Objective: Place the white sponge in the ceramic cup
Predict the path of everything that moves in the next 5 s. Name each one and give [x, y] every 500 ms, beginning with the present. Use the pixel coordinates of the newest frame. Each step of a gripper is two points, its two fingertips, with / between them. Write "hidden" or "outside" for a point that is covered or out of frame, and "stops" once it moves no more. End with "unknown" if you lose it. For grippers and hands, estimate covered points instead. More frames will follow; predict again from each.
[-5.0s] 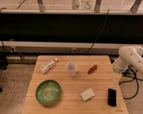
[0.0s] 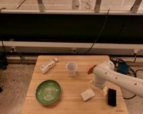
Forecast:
white sponge: [88, 95] [88, 95] [88, 95] [88, 94] [89, 92] [89, 91] [90, 90] [90, 88] [91, 87] [91, 85] [92, 84]
robot's right gripper: [103, 96]/[88, 86] [102, 97]/[87, 88] [101, 98]/[86, 89] [99, 100]/[84, 91] [97, 100]/[82, 92] [94, 99]/[81, 93] [88, 97]/[85, 95] [89, 95]/[88, 95] [90, 92]/[89, 92] [91, 88]/[90, 87] [91, 84]/[90, 84]

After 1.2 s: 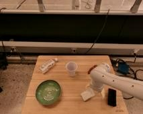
white sponge: [88, 95] [88, 93] [89, 92] [89, 91] [90, 89] [90, 88] [91, 86] [92, 85] [91, 83] [90, 82] [89, 80]
robot's right gripper: [101, 98]/[86, 90] [98, 100]/[83, 92] [96, 100]/[81, 92] [91, 98]/[83, 94] [87, 96]/[86, 95] [89, 95]/[88, 94] [90, 92]/[90, 91] [91, 87]/[90, 86] [91, 84]/[90, 83] [91, 82]/[90, 81] [90, 79]/[89, 79]

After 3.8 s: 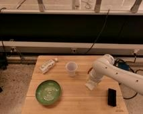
white sponge: [92, 84] [91, 82] [90, 81] [89, 79] [88, 77] [87, 76] [86, 74] [85, 73] [84, 71] [83, 69] [82, 68]
robot's right gripper: [91, 84]/[90, 84] [91, 82]/[90, 82] [90, 80]/[89, 80] [89, 78]/[88, 77] [88, 76]/[88, 76] [87, 75]/[86, 74] [86, 74]/[85, 73] [84, 72]/[83, 72] [83, 71]/[82, 70] [82, 70]/[81, 69] [80, 68]/[79, 68]

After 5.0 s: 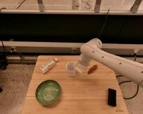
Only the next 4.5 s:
white sponge: [82, 68] [81, 67] [80, 67] [79, 67] [78, 67] [77, 66] [76, 66] [75, 66] [74, 66] [73, 66]
robot's right gripper: [80, 68]/[79, 68] [79, 67]/[78, 67] [78, 67]/[77, 66] [76, 66]/[76, 66] [75, 65]/[75, 65] [75, 65]/[74, 65] [75, 65]/[74, 65] [75, 65]/[74, 65] [75, 65]/[72, 65] [78, 67]/[67, 64]

